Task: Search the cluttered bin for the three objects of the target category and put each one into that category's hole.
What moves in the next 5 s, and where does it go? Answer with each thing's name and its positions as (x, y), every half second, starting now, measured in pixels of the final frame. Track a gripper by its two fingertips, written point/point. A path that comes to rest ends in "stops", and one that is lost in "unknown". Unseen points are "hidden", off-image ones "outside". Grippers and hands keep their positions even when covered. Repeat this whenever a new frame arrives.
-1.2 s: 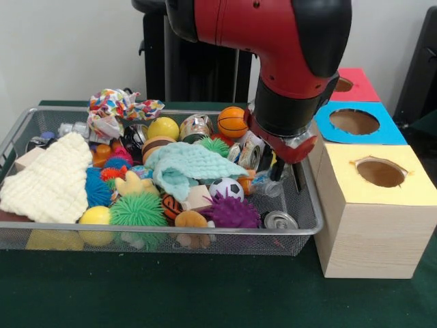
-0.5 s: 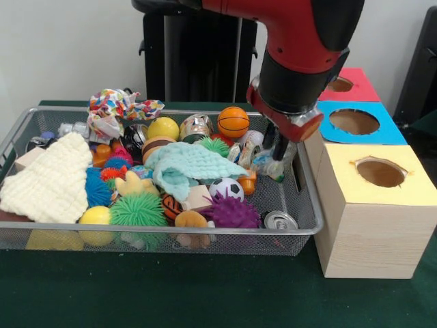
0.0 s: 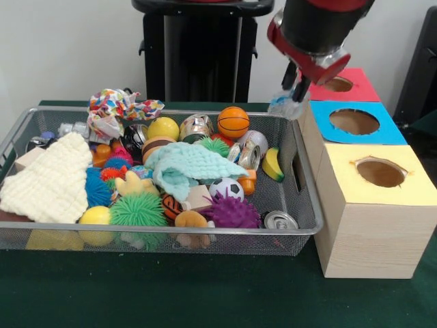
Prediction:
crushed clear plastic bottle: (287, 105) (305, 81) (325, 94) (338, 114) (340, 117) (340, 115) (346, 116) (352, 116) (354, 121) (356, 120) hidden
gripper: (285, 101)/(282, 98) (302, 62)/(300, 60) (325, 70)/(323, 68) (345, 102)/(342, 100) (342, 105)/(339, 103) (342, 102)/(340, 100) (347, 101)/(344, 99) (355, 101)/(352, 99) (355, 107)/(353, 105) (361, 110)/(353, 103) (366, 117)/(347, 100)

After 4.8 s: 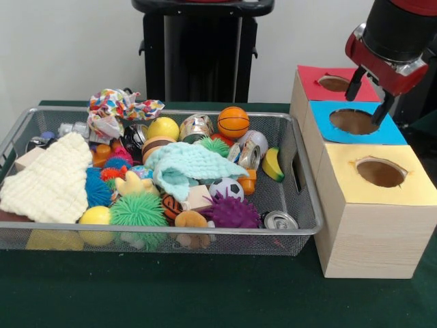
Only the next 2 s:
gripper: (366, 115)/(348, 99) (363, 120)/(345, 103) (357, 115)/(338, 98) (326, 111)/(309, 92) (303, 96)/(286, 76)

